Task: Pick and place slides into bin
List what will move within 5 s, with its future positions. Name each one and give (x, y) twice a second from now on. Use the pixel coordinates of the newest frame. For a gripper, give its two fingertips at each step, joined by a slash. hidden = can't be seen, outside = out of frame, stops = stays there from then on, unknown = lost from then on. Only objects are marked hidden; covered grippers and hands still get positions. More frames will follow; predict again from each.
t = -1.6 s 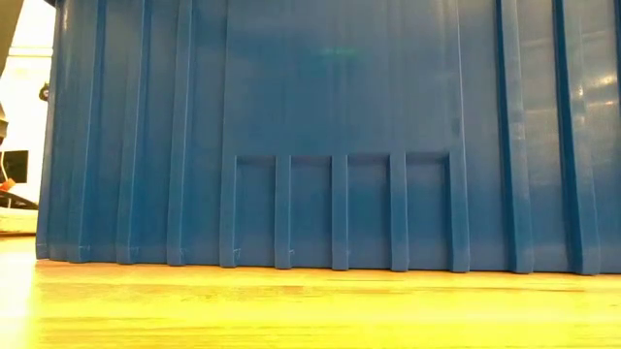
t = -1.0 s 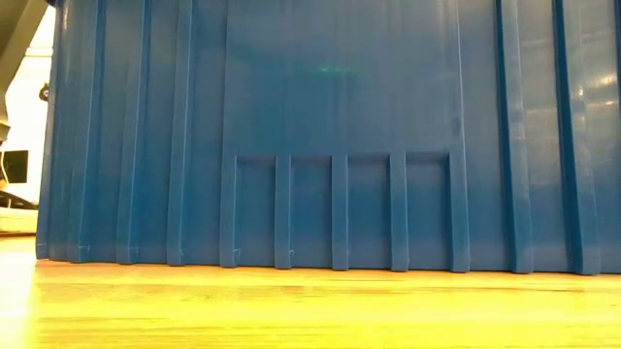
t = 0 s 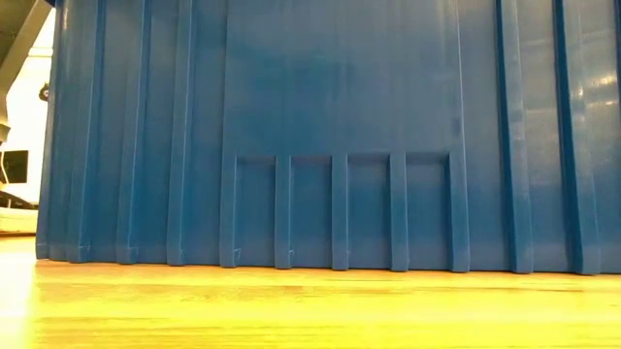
white slide sandal: (17, 220) (17, 220) (17, 220) (17, 220) (17, 220) (17, 220) (17, 220) (18, 220) (18, 218) (22, 204) hidden
black robot gripper: outside outside outside outside outside (2, 72)/(36, 17) (2, 128)/(11, 35) (18, 170)/(14, 66) (47, 194)/(15, 92) (56, 191)/(12, 93) (23, 97)/(6, 38)

